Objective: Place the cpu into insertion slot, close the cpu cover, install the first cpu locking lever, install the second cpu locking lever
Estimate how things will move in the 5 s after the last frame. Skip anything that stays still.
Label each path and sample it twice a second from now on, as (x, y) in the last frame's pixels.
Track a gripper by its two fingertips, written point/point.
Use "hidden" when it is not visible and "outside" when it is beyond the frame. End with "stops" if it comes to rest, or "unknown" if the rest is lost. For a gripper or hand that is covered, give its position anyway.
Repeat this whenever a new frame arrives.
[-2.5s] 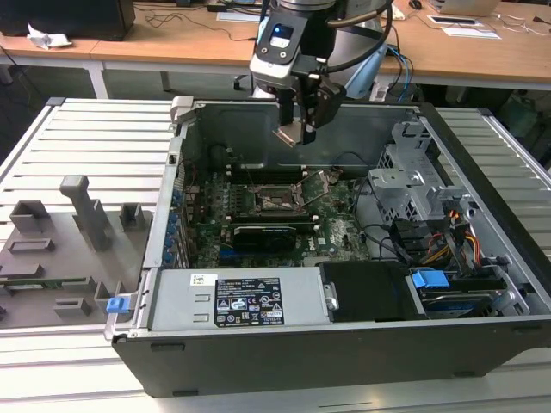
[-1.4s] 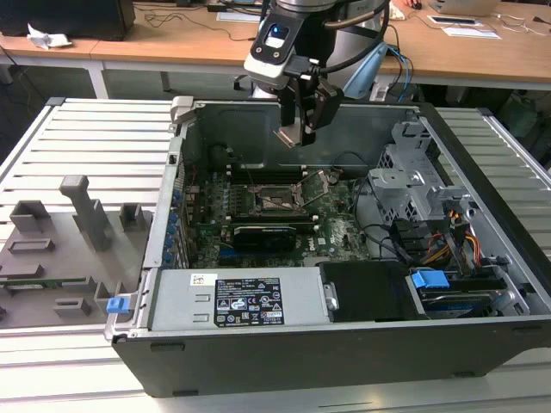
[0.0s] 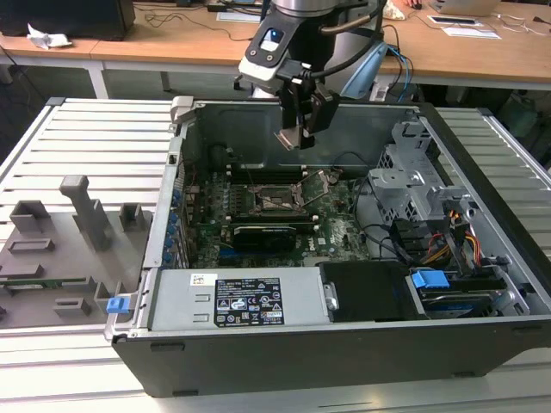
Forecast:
silver cpu chip: (294, 137) (294, 138) (294, 139) (294, 141) (293, 142) (293, 144) (293, 145) (293, 147) (292, 148) stops
gripper: (305, 147)/(290, 130) (304, 150)/(290, 134) (304, 151)/(290, 135) (304, 152)/(290, 135) (303, 154)/(292, 136) (302, 155)/(293, 138) (302, 157)/(293, 139) (302, 158)/(293, 140) (301, 159)/(293, 142) stops

